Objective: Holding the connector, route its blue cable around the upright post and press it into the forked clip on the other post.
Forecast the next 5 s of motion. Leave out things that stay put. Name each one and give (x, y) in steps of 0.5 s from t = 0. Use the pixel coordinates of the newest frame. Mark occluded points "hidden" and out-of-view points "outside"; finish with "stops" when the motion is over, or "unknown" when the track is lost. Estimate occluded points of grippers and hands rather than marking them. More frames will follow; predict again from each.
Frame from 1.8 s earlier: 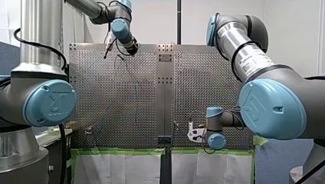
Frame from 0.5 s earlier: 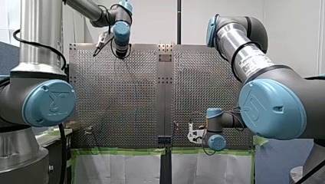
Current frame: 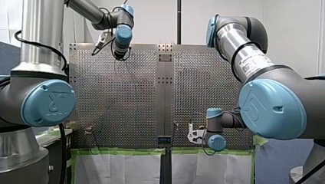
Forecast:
robot's left gripper: (119, 56) (123, 57) (124, 61) (125, 61) (126, 57) (125, 57) (130, 60) (129, 63) (131, 71) (131, 75) (135, 86)

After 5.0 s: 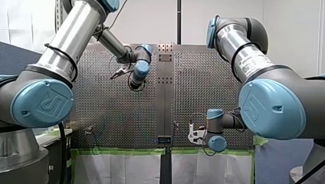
blue cable with connector: (120, 105) (121, 108) (122, 111) (124, 114) (125, 117) (126, 119) (127, 120) (128, 121) stops
robot's left gripper: (135, 86) (138, 93) (143, 105) (142, 119) (147, 129) (152, 136) (155, 139) (160, 140) (162, 138) (163, 139) (166, 138)

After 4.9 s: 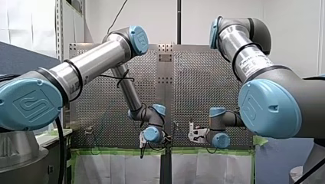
robot's left gripper: (165, 138) (169, 135) (172, 132) (170, 131) (169, 130) (172, 134) (174, 135) (172, 134) (169, 132) stops

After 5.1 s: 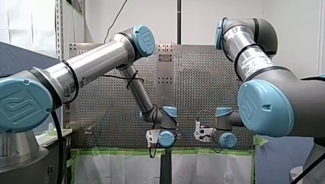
robot's left gripper: (169, 132) (175, 132) (175, 137) (173, 136) (173, 131) (170, 130) (168, 132) (169, 128) (168, 129) (170, 127) (172, 125)
robot's right gripper: (204, 131) (207, 131) (211, 135) (211, 134) (210, 131) (210, 130) (209, 131) (209, 133) (211, 133) (211, 131) (211, 130)

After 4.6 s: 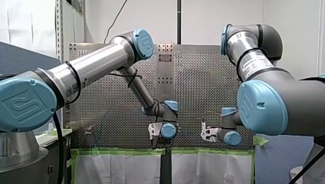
robot's left gripper: (170, 126) (172, 124) (171, 124) (171, 124) (170, 125) (170, 127) (169, 130) (170, 129) (170, 133) (170, 128) (174, 126)

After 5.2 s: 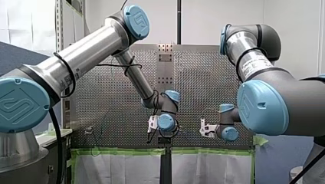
robot's left gripper: (174, 126) (173, 127) (172, 127) (172, 127) (172, 127) (172, 125) (171, 126) (169, 127) (167, 130) stops

